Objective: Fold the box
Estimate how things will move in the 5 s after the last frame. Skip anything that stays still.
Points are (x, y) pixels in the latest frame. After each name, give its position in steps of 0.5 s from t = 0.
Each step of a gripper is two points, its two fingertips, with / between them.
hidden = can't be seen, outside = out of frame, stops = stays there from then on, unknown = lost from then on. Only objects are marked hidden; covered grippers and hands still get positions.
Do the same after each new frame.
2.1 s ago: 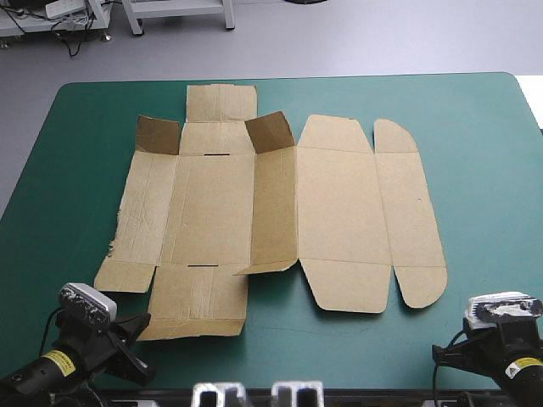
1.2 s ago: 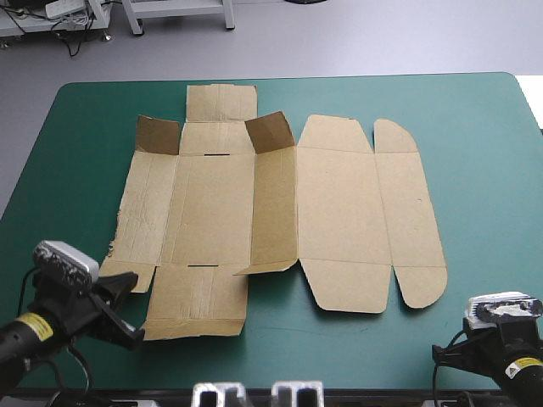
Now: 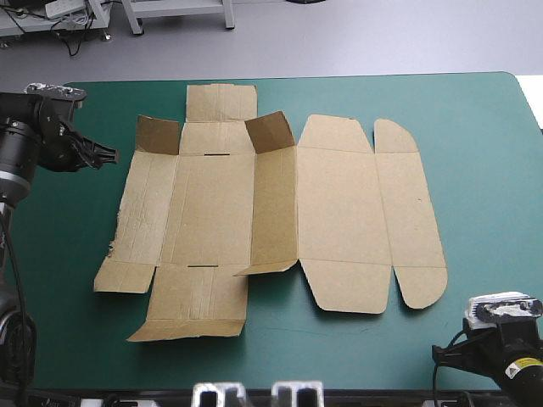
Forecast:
brown cardboard box: (273, 215) (273, 215) (273, 215) (273, 215) (273, 215) (287, 211) (308, 205) (317, 203) (332, 202) (343, 197) (328, 202)
left gripper: (87, 156)/(91, 159) (93, 173)/(97, 175) (107, 218)/(117, 220) (113, 233)/(125, 232) (123, 243)/(130, 240) (141, 236)/(143, 233) (162, 226)/(164, 222) (171, 230)/(173, 226) (190, 230)/(192, 226) (208, 211)/(211, 208) (208, 164)/(212, 161)

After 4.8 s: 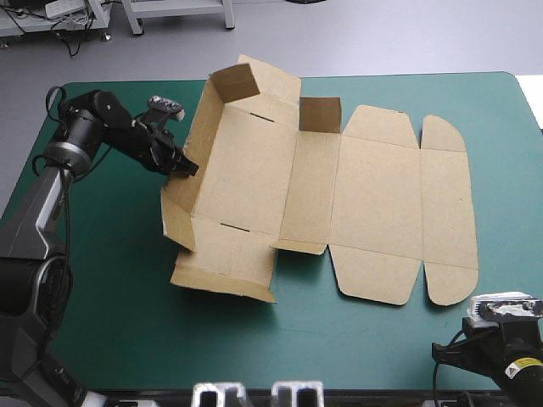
brown cardboard box: (319, 192) (346, 222) (326, 246) (322, 253) (323, 252) (323, 252) (313, 256) (314, 257) (315, 258) stops
left gripper: (194, 175)/(198, 170) (236, 141)/(239, 143) (280, 146)/(282, 150) (285, 149)/(286, 153) (283, 147)/(284, 151) (283, 147)/(284, 151) (283, 148)/(284, 152) (286, 153)/(287, 157) stops
right gripper: (468, 331)/(472, 330) (468, 329)/(472, 328) (487, 276)/(490, 274) (459, 154)/(462, 151) (425, 95)/(428, 92) (427, 127)/(430, 123) (423, 148)/(425, 144) (418, 178)/(419, 174) (418, 189)/(419, 184) (417, 196)/(429, 186) (418, 195)/(442, 176)

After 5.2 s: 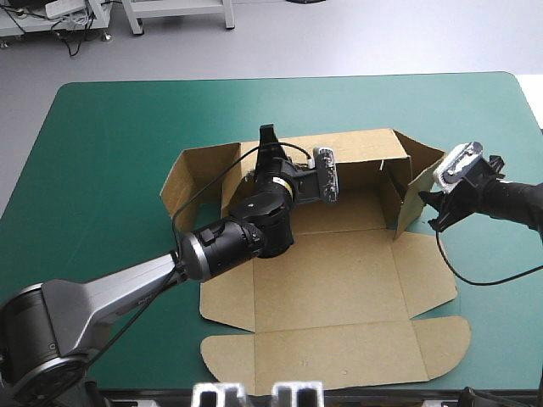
brown cardboard box: (320, 255) (317, 256) (320, 254) (326, 252) (327, 255) (327, 257) (325, 259) (323, 261) (319, 265) (311, 270) (303, 275)
left gripper: (287, 154)/(288, 159) (287, 154)/(288, 159) (288, 154)/(289, 158) (291, 152)/(292, 157) (294, 148)/(296, 160) (288, 132)/(294, 167) (263, 107)/(277, 152) (237, 83)/(260, 137) (198, 77)/(230, 128) (141, 93)/(183, 127) (85, 110)/(136, 126)
right gripper: (418, 193)/(445, 170) (397, 188)/(420, 163) (388, 180)/(406, 162) (389, 170)/(402, 160) (393, 166)/(404, 161) (392, 167)/(402, 162) (388, 169)/(398, 164) (383, 170)/(394, 165) (378, 171)/(387, 167) (370, 174)/(379, 170) (362, 176)/(370, 173)

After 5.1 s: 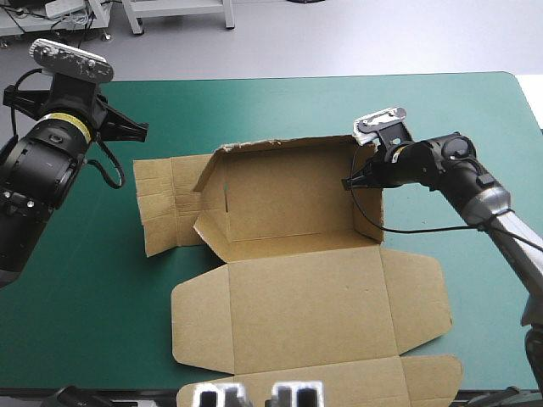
brown cardboard box: (302, 276) (301, 266) (300, 261) (300, 261) (300, 262) (316, 242) (331, 206) (324, 170) (307, 168) (284, 143) (282, 142)
left gripper: (75, 113)/(127, 125) (80, 115)/(132, 129) (80, 120)/(132, 134) (81, 150)/(129, 165) (82, 159)/(127, 176) (65, 131)/(96, 144) (50, 97)/(66, 107) (56, 92)/(63, 100) (59, 98)/(60, 102) (91, 92)/(92, 96) (108, 87)/(110, 91)
right gripper: (361, 176)/(368, 173) (362, 182)/(371, 179) (387, 150)/(401, 150) (368, 174)/(391, 172) (362, 186)/(377, 184) (371, 158)/(381, 156) (389, 117)/(398, 115) (430, 90)/(440, 87) (458, 81)/(471, 79) (422, 60)/(434, 58) (404, 55)/(415, 53)

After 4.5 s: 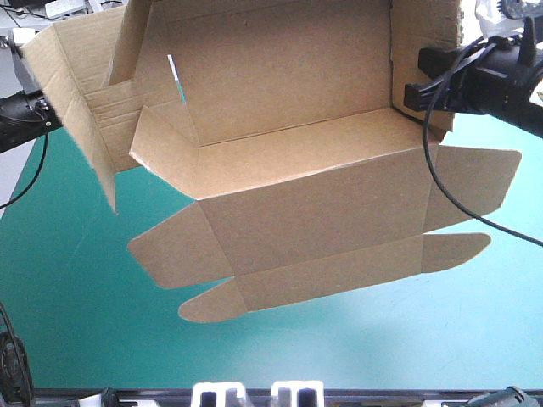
brown cardboard box: (283, 141) (282, 142) (282, 144) (282, 145) (285, 147) (289, 148) (293, 150) (283, 133) (278, 134) (301, 134) (327, 131)
left gripper: (93, 92)/(95, 96) (110, 86)/(111, 91) (126, 81)/(127, 86) (142, 76)/(144, 81) (154, 85)/(156, 90) (167, 94)/(168, 100) (179, 104)/(180, 109) (178, 101)/(180, 107) (173, 94)/(175, 101) (134, 45)/(138, 52) (95, 35)/(99, 43)
right gripper: (419, 58)/(431, 56) (402, 55)/(414, 53) (386, 52)/(397, 50) (369, 48)/(380, 47) (368, 51)/(379, 49) (367, 53)/(377, 51) (366, 56)/(376, 53) (367, 54)/(377, 52) (364, 55)/(374, 52) (383, 56)/(393, 54) (432, 60)/(443, 57)

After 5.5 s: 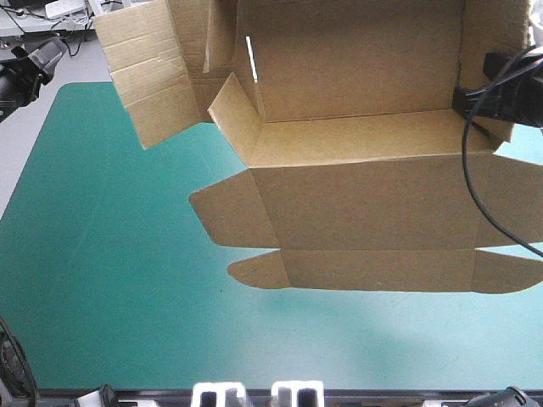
brown cardboard box: (351, 127) (330, 128) (309, 129) (289, 130) (284, 130) (275, 140) (261, 152) (262, 196) (273, 238) (283, 270) (284, 270)
left gripper: (60, 40)/(65, 47) (82, 51)/(86, 58) (103, 63)/(106, 69) (125, 74)/(127, 80) (151, 84)/(152, 91) (161, 93)/(163, 101) (149, 101)/(160, 102) (155, 133)/(175, 131) (179, 164)/(196, 165) (204, 190)/(216, 194) (211, 195)/(219, 197)
right gripper: (484, 63)/(496, 61) (457, 56)/(469, 55) (430, 50)/(442, 48) (404, 43)/(415, 41) (382, 46)/(393, 44) (366, 57)/(377, 56) (345, 79)/(355, 77) (340, 109)/(350, 107) (347, 147)/(355, 145) (354, 187)/(361, 185) (352, 196)/(360, 194)

